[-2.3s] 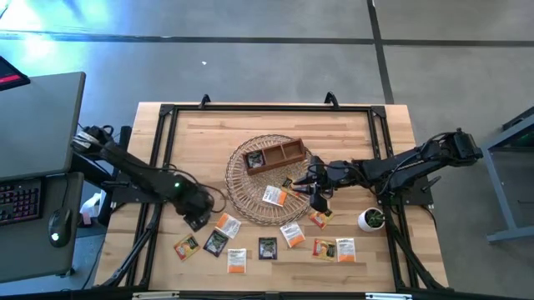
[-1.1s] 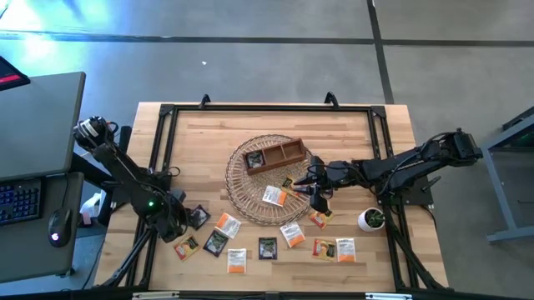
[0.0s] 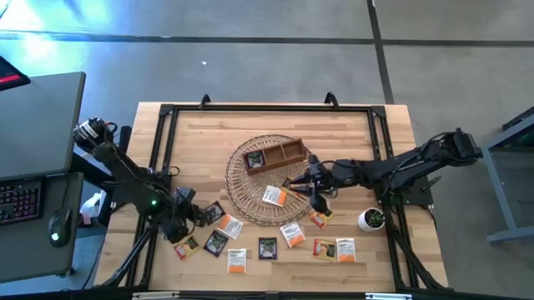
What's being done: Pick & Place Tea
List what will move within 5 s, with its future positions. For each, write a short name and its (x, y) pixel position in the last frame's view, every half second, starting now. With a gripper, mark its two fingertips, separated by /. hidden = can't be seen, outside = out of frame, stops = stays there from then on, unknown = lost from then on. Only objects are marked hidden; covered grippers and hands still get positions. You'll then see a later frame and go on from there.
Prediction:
black tea packet: (213, 212) (229, 210) (233, 208) (233, 207) (234, 206) (233, 209) (249, 183) (268, 181) (267, 181) (262, 180) (260, 176)
robot's left gripper: (204, 211)/(204, 211) (222, 207)/(222, 207) (226, 206)/(226, 206) (227, 204)/(227, 204) (227, 201)/(227, 202) (226, 196)/(229, 203) (237, 181)/(241, 191) (249, 181)/(251, 192) (262, 179)/(263, 190) (262, 179)/(262, 182) (261, 176)/(261, 177)
robot's right gripper: (289, 190)/(289, 185) (269, 202)/(269, 196) (241, 206)/(239, 201) (232, 205)/(230, 198) (234, 204)/(233, 201) (238, 210)/(238, 210) (251, 189)/(251, 189) (281, 180)/(281, 179) (265, 182)/(265, 182) (265, 182)/(265, 180) (273, 181)/(274, 176)

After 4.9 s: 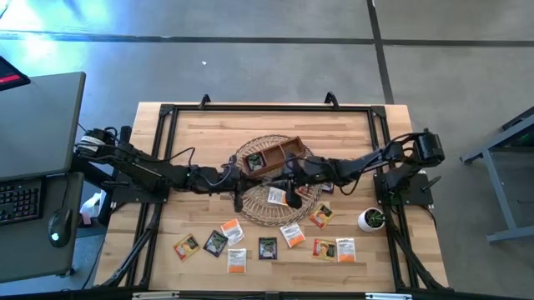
black tea packet: (260, 181) (258, 157) (255, 158) (254, 161) (253, 162) (252, 163) (249, 163) hidden hidden (249, 167) (249, 167)
robot's left gripper: (262, 181)/(262, 181) (256, 156)/(257, 156) (251, 159)/(251, 159) (250, 157)/(252, 162) (249, 160)/(250, 161) (247, 162)/(247, 162) (244, 157)/(244, 157) (247, 163)/(247, 163) (246, 154)/(248, 159) (248, 161)/(250, 166) (233, 171)/(234, 177)
robot's right gripper: (269, 184)/(269, 179) (285, 169)/(287, 164) (286, 170)/(288, 165) (286, 170)/(288, 165) (286, 170)/(288, 165) (286, 170)/(288, 165) (286, 170)/(288, 165) (286, 170)/(288, 166) (286, 170)/(288, 166) (285, 177)/(286, 172) (288, 194)/(288, 189)

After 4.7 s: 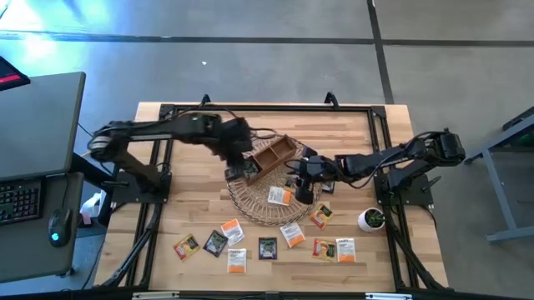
black tea packet: (215, 243) (215, 243) (215, 243) (215, 243) (215, 243) (215, 243) (215, 243) (217, 243) (221, 235) (230, 213) (244, 174)
white and orange tea packet: (232, 231) (232, 231) (232, 231) (232, 231) (232, 231) (232, 231) (232, 231) (233, 230) (235, 222) (235, 216) (234, 213)
robot's left gripper: (243, 160)/(244, 165) (235, 187)/(236, 193) (234, 207)/(235, 212) (215, 237)/(215, 242) (212, 234)/(212, 240) (217, 229)/(216, 235) (222, 226)/(218, 238) (218, 226)/(214, 237) (216, 228)/(216, 228) (222, 211)/(222, 211) (241, 163)/(241, 163)
robot's right gripper: (286, 180)/(287, 175) (281, 190)/(282, 184) (260, 195)/(260, 194) (249, 217)/(248, 212) (253, 218)/(251, 212) (253, 218)/(252, 212) (253, 218)/(251, 212) (253, 217)/(252, 210) (254, 217)/(252, 210) (257, 208)/(257, 201) (291, 197)/(291, 191)

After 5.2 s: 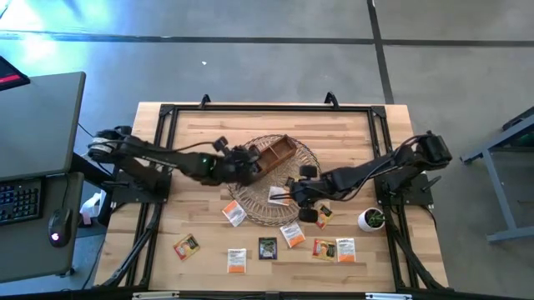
black tea packet: (251, 155) (249, 162) (249, 165) (249, 167) hidden hidden (249, 168) stops
robot's left gripper: (247, 152)/(247, 152) (249, 162)/(249, 162) (248, 161)/(248, 161) (247, 162)/(250, 167) (248, 166)/(252, 173) (223, 171)/(226, 176) (227, 187)/(230, 192) stops
robot's right gripper: (293, 200)/(294, 193) (291, 199)/(291, 192) (290, 199)/(290, 193) (288, 201)/(288, 195) (288, 202)/(288, 195) (285, 198)/(284, 192) (280, 203)/(278, 195) (278, 201)/(276, 189) (271, 194)/(269, 183) (276, 193)/(274, 185) (273, 186)/(273, 185)

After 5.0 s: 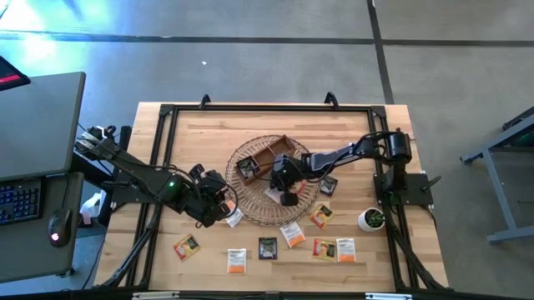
white and orange tea packet: (276, 194) (275, 194) (275, 176) (265, 154) stops
robot's left gripper: (225, 184)/(229, 189) (225, 184)/(229, 189) (225, 184)/(229, 189) (225, 185)/(228, 190) (225, 185)/(229, 190) (225, 185)/(229, 190) (225, 185)/(229, 190) (225, 185)/(229, 190) (225, 192)/(228, 197) (213, 202)/(217, 205) (216, 204)/(220, 207)
robot's right gripper: (273, 186)/(273, 185) (269, 186)/(269, 185) (261, 169)/(261, 169) (263, 137)/(263, 137) (262, 147)/(262, 147) (261, 147)/(261, 147) (260, 152)/(261, 148) (260, 183)/(259, 176) (260, 224)/(258, 217) (246, 231)/(243, 225) (242, 216)/(239, 211)

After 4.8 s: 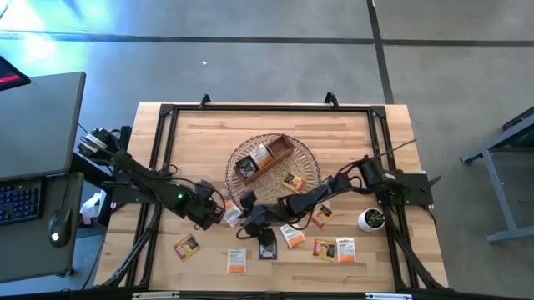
white and orange tea packet: (230, 213) (232, 213) (237, 218) (255, 232) (273, 243) (282, 247) (287, 248) (287, 249) (285, 249) (286, 248) (290, 245)
robot's left gripper: (213, 203)/(217, 205) (218, 205)/(222, 208) (219, 209)/(223, 212) (225, 214)/(227, 219) (247, 215)/(247, 221) (265, 211)/(262, 220) (284, 234)/(275, 243) (286, 240)/(282, 245) (284, 242)/(283, 243) (285, 240)/(284, 241) (286, 238)/(286, 238)
robot's right gripper: (241, 224)/(238, 218) (243, 216)/(240, 211) (243, 216)/(243, 215) (264, 233)/(264, 232) (281, 234)/(281, 234) (292, 240)/(292, 240) (291, 240)/(291, 240) (292, 240)/(292, 240) (292, 240)/(292, 240) (290, 238)/(290, 238) (285, 230)/(285, 230)

